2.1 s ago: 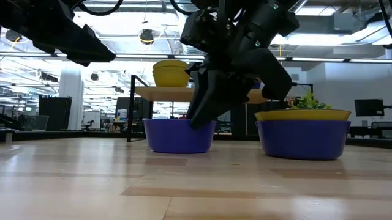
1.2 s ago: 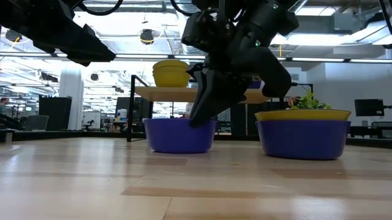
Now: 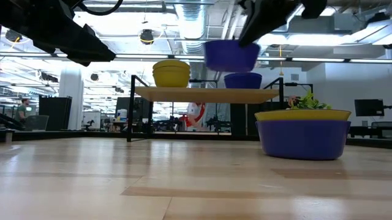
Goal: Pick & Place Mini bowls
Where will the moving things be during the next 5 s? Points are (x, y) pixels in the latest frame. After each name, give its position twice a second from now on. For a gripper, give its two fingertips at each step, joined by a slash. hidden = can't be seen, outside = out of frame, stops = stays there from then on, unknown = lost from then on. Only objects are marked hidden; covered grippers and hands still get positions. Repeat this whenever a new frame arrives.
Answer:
purple bowl: (232, 56) (239, 51) (243, 58) (243, 67) (243, 73) (243, 78) stops
robot's left gripper: (116, 58)/(107, 51) (116, 58)/(108, 51) (117, 57)/(108, 50) (117, 57)/(108, 50) (117, 57)/(108, 50) (117, 57)/(108, 50) (116, 57)/(108, 50) (115, 60)/(105, 53) (132, 64)/(124, 58) (167, 82)/(161, 75) (180, 89)/(174, 83)
robot's right gripper: (239, 46)/(239, 46) (244, 34)/(244, 34) (240, 55)/(240, 55) (238, 65)/(238, 65) (239, 68)/(239, 68) (239, 66)/(239, 65) (249, 44)/(249, 45) (280, 52)/(277, 54) (295, 77)/(292, 78) (338, 72)/(330, 73) (350, 115)/(342, 113)

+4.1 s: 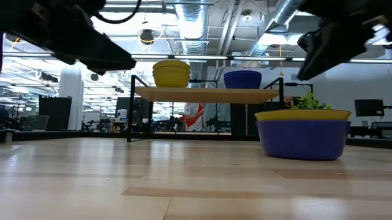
yellow bowl: (303, 131) (299, 131) (296, 131) (292, 131) (294, 127) (296, 123) (297, 122) (295, 129) (295, 131) stops
purple bowl: (303, 139) (300, 139) (296, 139) (293, 139) stops
robot's left gripper: (137, 66)/(131, 60) (175, 84)/(169, 77) (179, 88)/(173, 81) stops
robot's right gripper: (303, 79)/(299, 79) (344, 79)/(336, 80) (348, 117)/(340, 115) (332, 118)/(326, 116) (322, 118)/(322, 118) (309, 97)/(309, 97) (321, 100)/(315, 99) (326, 105)/(308, 102) (324, 108)/(310, 107) (324, 111)/(310, 110) (323, 141)/(310, 137)

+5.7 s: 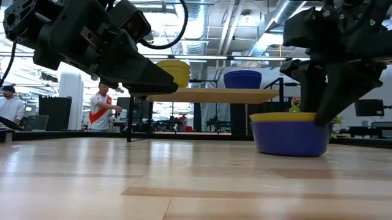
yellow bowl: (290, 131) (288, 130) (288, 130) (288, 130) (288, 130) (287, 130) (284, 126) (273, 105) (258, 86) (248, 71) (243, 64)
robot's left gripper: (178, 90)/(172, 83) (178, 90)/(172, 83) (178, 89)/(172, 83) (178, 89)/(172, 82) (178, 89)/(172, 82) (178, 89)/(172, 82) (178, 89)/(172, 82) (178, 89)/(172, 82) (178, 89)/(172, 83) outside outside
robot's right gripper: (317, 125)/(304, 123) (315, 126)/(313, 125) (315, 126)/(313, 125) (322, 128)/(313, 126) (315, 119)/(306, 118) (308, 121)/(301, 120) (302, 115)/(302, 115) (289, 88)/(289, 88) (271, 71)/(271, 71) (267, 55)/(267, 55) (263, 45)/(263, 45)

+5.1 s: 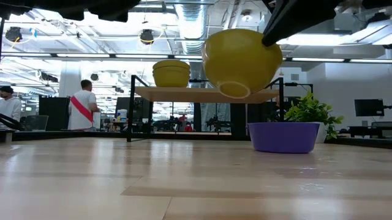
yellow bowl: (242, 63) (233, 94) (224, 110) (218, 118) (214, 115) (205, 115) (195, 119) (191, 99) (190, 72) (191, 35) (181, 25)
robot's left gripper: outside (145, 15)/(132, 12) (157, 62)/(146, 67) (175, 100)/(164, 110) (185, 112)/(174, 121) (176, 114)/(169, 119) (169, 123)/(168, 123) (170, 124)/(169, 125) (178, 74)/(178, 74) (190, 31)/(190, 31) (181, 19)/(181, 19)
robot's right gripper: (263, 44)/(263, 44) (257, 72)/(257, 72) (247, 95)/(247, 95) (242, 97)/(242, 97) (240, 92)/(240, 92) (236, 88)/(236, 88) (239, 81)/(232, 79) (260, 41)/(253, 41) (268, 15)/(265, 18) (264, 45)/(264, 46) (257, 50)/(258, 52)

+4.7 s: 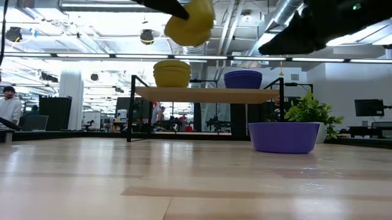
yellow bowl: (190, 23) (178, 29) (174, 46) (171, 62) (171, 64) (171, 68) stops
robot's left gripper: (188, 18)/(188, 18) (179, 26)/(179, 26) (173, 59)/(173, 59) (172, 59)/(172, 59) (172, 59)/(172, 59) (171, 56)/(172, 58) (164, 39)/(166, 38) (153, 42)/(152, 38) (142, 51)/(138, 45) (143, 47)/(138, 41) (142, 47)/(138, 41)
robot's right gripper: (259, 52)/(260, 53) (257, 50)/(258, 51) (256, 49)/(257, 50) (256, 49)/(257, 50) (256, 49)/(257, 50) (257, 49)/(258, 50) (258, 52)/(259, 54) (267, 68)/(266, 69) (281, 80)/(279, 81) (286, 94)/(281, 94) (287, 97)/(282, 97)

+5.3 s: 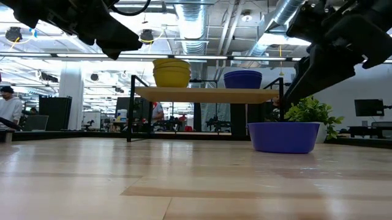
purple bowl: (284, 137) (285, 137) (286, 137) (275, 103) (263, 69) (255, 53) (249, 51) (244, 55) (244, 65) (244, 70) (245, 75)
robot's right gripper: (289, 101)/(283, 102) (295, 142)/(286, 139) (291, 147)/(288, 145) (285, 135)/(285, 135) (267, 86)/(267, 86) (259, 27)/(259, 27) (240, 39)/(240, 39) (235, 55)/(235, 55) (236, 69)/(236, 69) stops

